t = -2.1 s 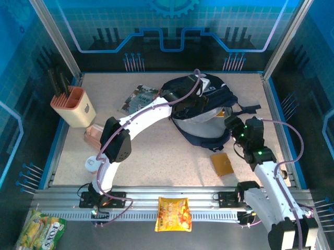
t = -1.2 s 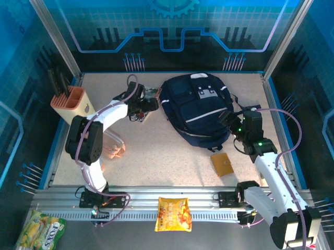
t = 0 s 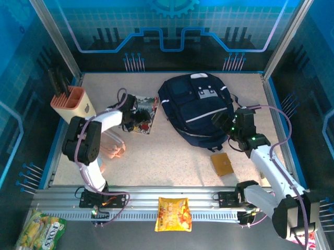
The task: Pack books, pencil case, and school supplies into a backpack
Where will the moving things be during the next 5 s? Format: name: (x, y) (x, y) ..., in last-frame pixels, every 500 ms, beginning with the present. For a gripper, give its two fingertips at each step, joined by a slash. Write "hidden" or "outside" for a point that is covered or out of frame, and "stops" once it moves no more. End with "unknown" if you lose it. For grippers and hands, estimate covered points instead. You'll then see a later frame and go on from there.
illustrated book: (140, 114) (149, 129) (149, 130) (149, 130) (149, 130) (150, 131) (150, 130) (148, 129) (136, 119) (135, 97) (146, 89)
left gripper: (149, 119)/(141, 125) (160, 131)/(147, 140) (150, 121)/(141, 130) (144, 121)/(136, 129) (145, 127)/(134, 135) (145, 129)/(134, 138) (145, 133)/(135, 139) (143, 135)/(138, 139) (132, 126)/(131, 128) (132, 109)/(131, 112) (145, 103)/(144, 106)
right gripper: (213, 118)/(216, 126) (196, 116)/(200, 124) (166, 122)/(171, 127) (155, 129)/(159, 132) (153, 134)/(156, 135) (154, 135)/(157, 136) (154, 135)/(157, 136) (154, 135)/(157, 136) (157, 129)/(161, 131) (166, 117)/(173, 126) (168, 106)/(171, 118)

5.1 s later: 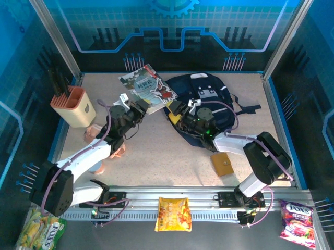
illustrated book: (148, 89) (151, 89) (161, 90) (198, 94) (235, 98) (254, 113) (252, 113) (250, 114) (247, 114) (243, 114) (223, 111)
left gripper: (148, 103)/(147, 105) (151, 102)/(150, 106) (157, 103)/(156, 107) (174, 105)/(171, 109) (190, 107)/(186, 110) (211, 129)/(202, 130) (209, 131)/(204, 133) (206, 124)/(203, 126) (203, 116)/(200, 118) (200, 107)/(198, 109) (199, 103)/(197, 105)
right gripper: (168, 104)/(170, 116) (165, 103)/(167, 111) (170, 102)/(172, 107) (202, 106)/(203, 110) (234, 110)/(235, 113) (248, 123)/(249, 126) (247, 124)/(249, 126) (246, 124)/(247, 127) (245, 124)/(246, 127) (243, 124)/(244, 126) (225, 120)/(226, 123)

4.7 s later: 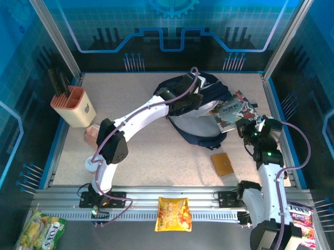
navy blue backpack: (195, 109) (194, 110) (194, 110) (193, 110) (193, 110) (192, 111) (192, 111) (192, 111) (190, 110) (174, 103) (174, 102)
illustrated book: (235, 111) (217, 111) (205, 106) (202, 106) (201, 106) hidden hidden hidden hidden hidden hidden
left gripper: (200, 104)/(198, 106) (199, 103)/(197, 105) (198, 101)/(196, 103) (197, 99)/(195, 102) (196, 102)/(192, 105) (182, 109)/(174, 114) (158, 110)/(151, 119) (160, 110)/(156, 116) (160, 110)/(158, 114) (148, 113)/(147, 116) (151, 114)/(149, 117)
right gripper: (237, 121)/(239, 124) (219, 119)/(220, 122) (209, 112)/(210, 116) (209, 109)/(212, 118) (218, 114)/(221, 126) (223, 122)/(228, 132) (217, 124)/(224, 134) (210, 126)/(217, 137) (202, 124)/(210, 137) (195, 108)/(203, 118) (188, 114)/(194, 122)

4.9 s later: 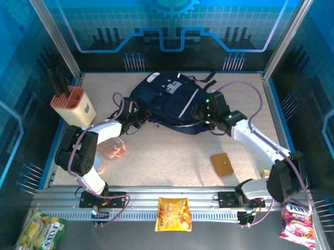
left gripper: (150, 114)/(149, 117) (152, 114)/(151, 117) (153, 115)/(151, 118) (153, 116)/(152, 119) (154, 116)/(152, 120) (155, 118)/(153, 121) (155, 118)/(153, 121) (154, 116)/(152, 119) (151, 112)/(148, 117) (145, 114)/(139, 125) (149, 118)/(145, 126)
right gripper: (192, 111)/(199, 120) (158, 131)/(161, 134) (155, 125)/(158, 129) (154, 122)/(156, 125) (155, 122)/(157, 124) (158, 124)/(159, 126) (159, 124)/(160, 127) (177, 135)/(179, 137) (178, 137)/(180, 139) (165, 135)/(167, 138) (172, 136)/(174, 138)

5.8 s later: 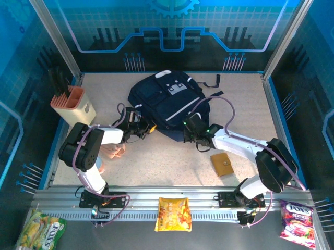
left gripper: (156, 124)/(154, 128) (155, 124)/(153, 128) (154, 122)/(152, 125) (150, 117)/(147, 121) (143, 113)/(135, 122) (144, 121)/(136, 131) (144, 125)/(139, 131) (144, 126)/(141, 129) (143, 125)/(141, 129) (142, 125)/(140, 128) (141, 125)/(138, 130)
right gripper: (184, 136)/(185, 139) (183, 136)/(184, 138) (184, 138)/(185, 140) (177, 141)/(179, 143) (154, 141)/(156, 143) (148, 137)/(150, 139) (152, 139)/(154, 141) (170, 143)/(172, 145) (184, 139)/(185, 141) (194, 128)/(196, 130) (198, 120)/(199, 123)

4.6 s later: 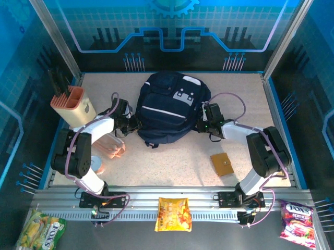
navy blue backpack: (171, 107) (170, 108) (170, 108) (170, 108) (170, 108) (170, 108) (170, 108) (169, 112) (167, 115) stops
left gripper: (142, 125)/(140, 128) (141, 125)/(138, 130) (153, 122)/(147, 127) (167, 128)/(159, 130) (172, 133)/(164, 133) (171, 131)/(166, 131) (171, 127)/(168, 128) (169, 127)/(166, 129) (167, 130)/(164, 132) stops
right gripper: (196, 126)/(198, 128) (198, 118)/(200, 122) (189, 118)/(194, 124) (187, 120)/(192, 127) (193, 119)/(198, 126) (197, 118)/(202, 126) (198, 118)/(202, 126) (193, 108)/(199, 115) (189, 97)/(194, 104) (189, 103)/(193, 107) (188, 108)/(191, 110)

